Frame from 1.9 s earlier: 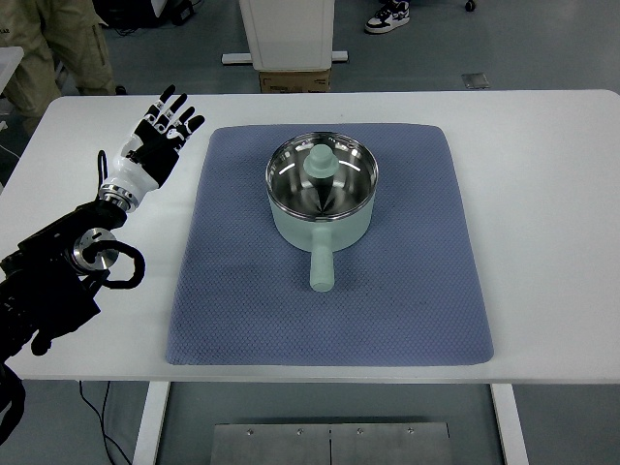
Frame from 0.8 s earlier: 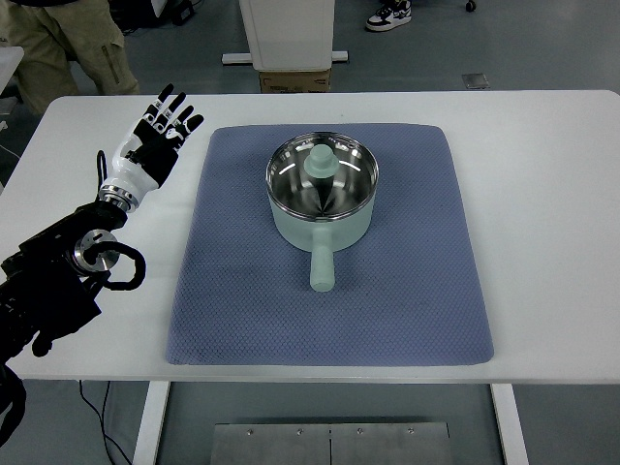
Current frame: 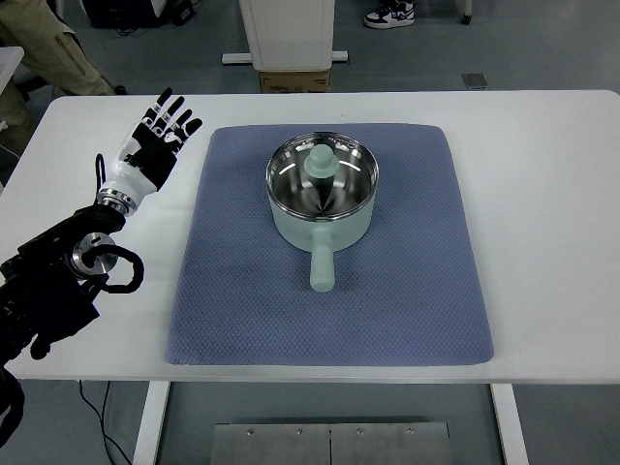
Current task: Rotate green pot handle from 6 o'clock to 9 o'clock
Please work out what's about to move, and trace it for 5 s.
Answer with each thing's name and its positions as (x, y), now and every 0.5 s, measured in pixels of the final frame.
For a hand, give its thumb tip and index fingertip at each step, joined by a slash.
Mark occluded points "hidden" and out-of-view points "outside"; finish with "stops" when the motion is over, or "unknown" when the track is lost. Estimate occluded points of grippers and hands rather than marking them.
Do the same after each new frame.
black and white robot hand: (178, 144)/(170, 90) (164, 130)/(160, 69) (168, 116)/(167, 47) (198, 102)/(195, 24) (225, 97)/(225, 9) (242, 114)/(255, 14) (258, 124)/(279, 18) (275, 136)/(307, 24) (294, 151)/(339, 35) (310, 178)/(368, 63) (319, 216)/(393, 108)

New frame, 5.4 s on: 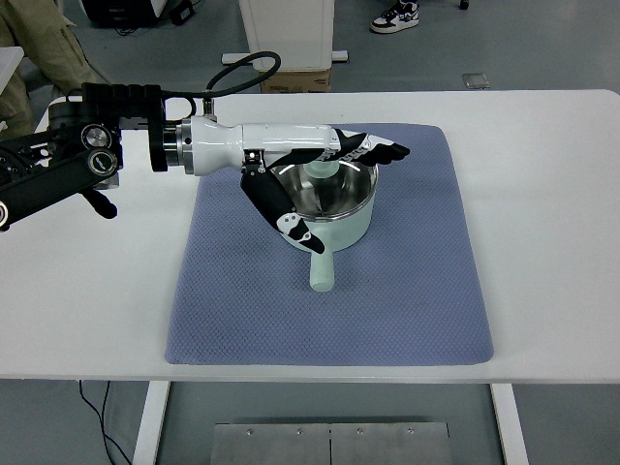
black and white robot hand: (323, 251)/(409, 151) (325, 273)/(417, 186) (340, 304)/(442, 233) (323, 313)/(426, 256) (305, 322)/(409, 280) (293, 325)/(396, 291) (283, 324)/(385, 294) (273, 323)/(373, 296) (263, 320)/(362, 296) (249, 315)/(348, 294) (232, 308)/(331, 291)

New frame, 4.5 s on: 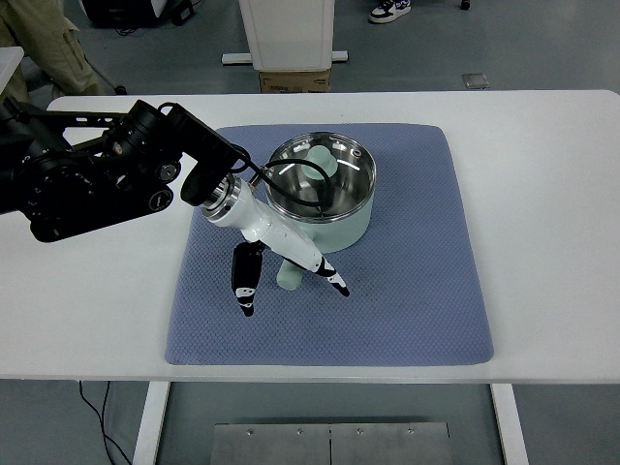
green pot with lid: (318, 198) (315, 197) (312, 196) (309, 195) (306, 193) (304, 190) (302, 188) stops
black and white robot hand: (249, 315)/(348, 294) (232, 308)/(331, 291) (216, 301)/(313, 287) (198, 292)/(294, 283) (188, 280)/(283, 274) (172, 267)/(265, 261) (161, 257)/(253, 250) (152, 247)/(242, 240) (147, 243)/(237, 233) (170, 269)/(262, 255) (207, 290)/(302, 270)

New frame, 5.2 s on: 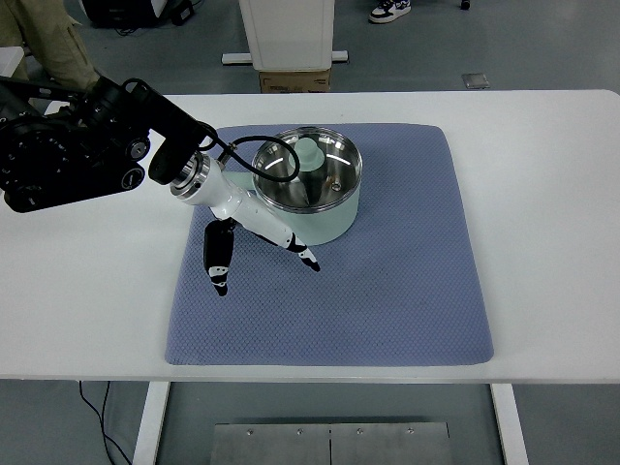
black and white robot hand: (223, 294)/(319, 270) (271, 300)/(371, 261) (328, 261)/(421, 188) (333, 174)/(390, 82) (293, 122)/(318, 33) (258, 85)/(257, 2) (241, 80)/(224, 7) (207, 81)/(178, 18) (196, 89)/(161, 35) (201, 98)/(163, 50) (214, 113)/(177, 68)

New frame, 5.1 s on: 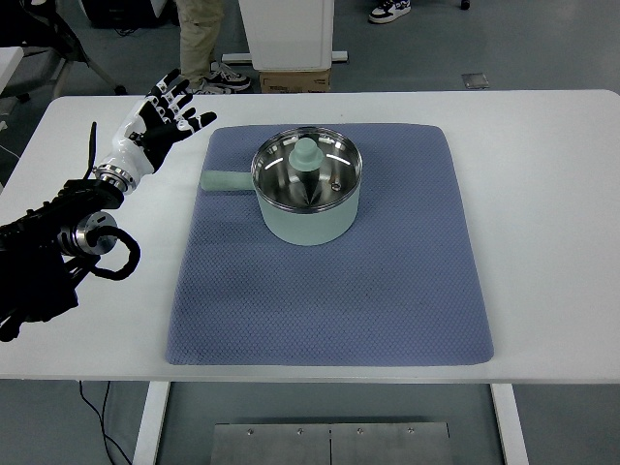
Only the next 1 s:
black and white robot hand: (215, 115)/(178, 71) (222, 115)/(185, 71) (230, 115)/(192, 72)

